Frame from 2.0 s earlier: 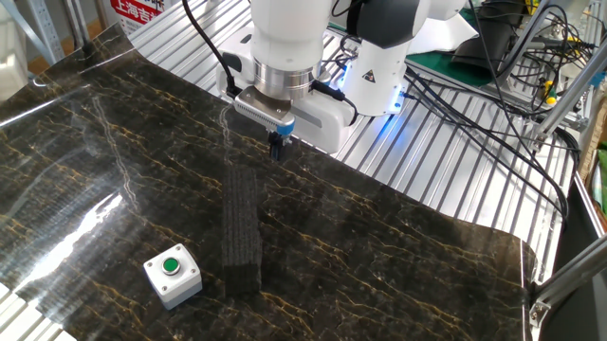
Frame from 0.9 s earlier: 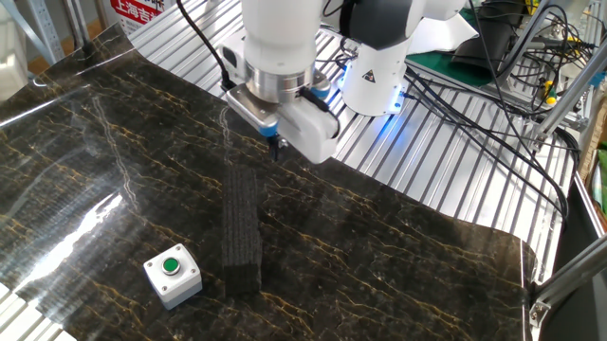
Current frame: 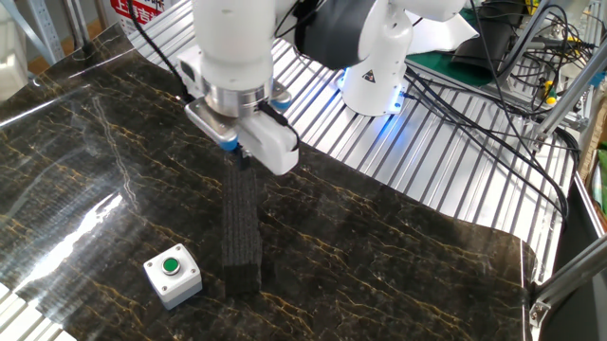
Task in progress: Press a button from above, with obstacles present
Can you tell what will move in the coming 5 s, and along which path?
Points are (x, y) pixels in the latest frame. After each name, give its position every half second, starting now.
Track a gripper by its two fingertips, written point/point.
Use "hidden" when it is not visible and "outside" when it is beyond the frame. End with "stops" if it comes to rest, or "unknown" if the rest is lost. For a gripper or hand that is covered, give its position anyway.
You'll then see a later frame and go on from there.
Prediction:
gripper: (242, 166)/(242, 166) (223, 173)/(223, 173) (209, 175)/(209, 175) (208, 175)/(208, 175) (208, 174)/(208, 174) (206, 177)/(206, 177) (200, 185)/(200, 185) (179, 207)/(179, 207) (177, 220)/(177, 220) (178, 233)/(178, 233) (176, 241)/(176, 241)

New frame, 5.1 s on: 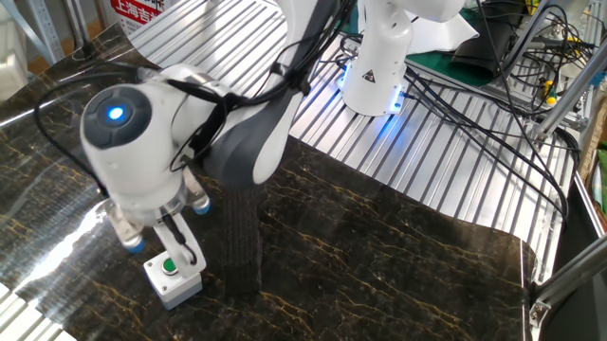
gripper: (175, 243)/(175, 243) (172, 249)/(172, 249) (173, 249)/(173, 249) (173, 249)/(173, 249) (173, 249)/(173, 249) (159, 230)/(182, 269) (149, 225)/(174, 265) (148, 223)/(173, 261) stops

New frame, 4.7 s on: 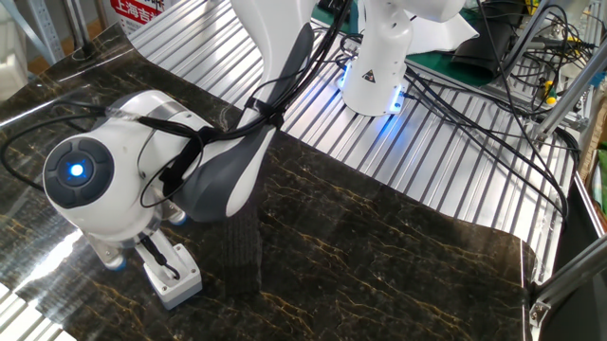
gripper: (144, 222)/(171, 259) (145, 225)/(172, 261) (145, 226)/(172, 262) (144, 228)/(171, 264) (145, 225)/(172, 261) (144, 214)/(173, 250) (150, 201)/(180, 237) (157, 194)/(187, 230) (157, 194)/(187, 230) (157, 194)/(187, 230) (177, 208)/(177, 208)

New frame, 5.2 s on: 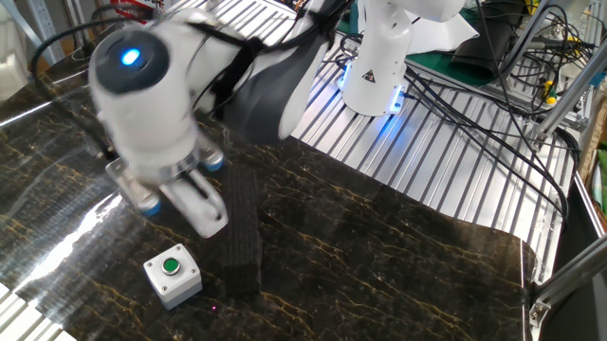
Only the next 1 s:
gripper: (179, 207)/(179, 207) (194, 201)/(194, 201) (211, 193)/(211, 193)

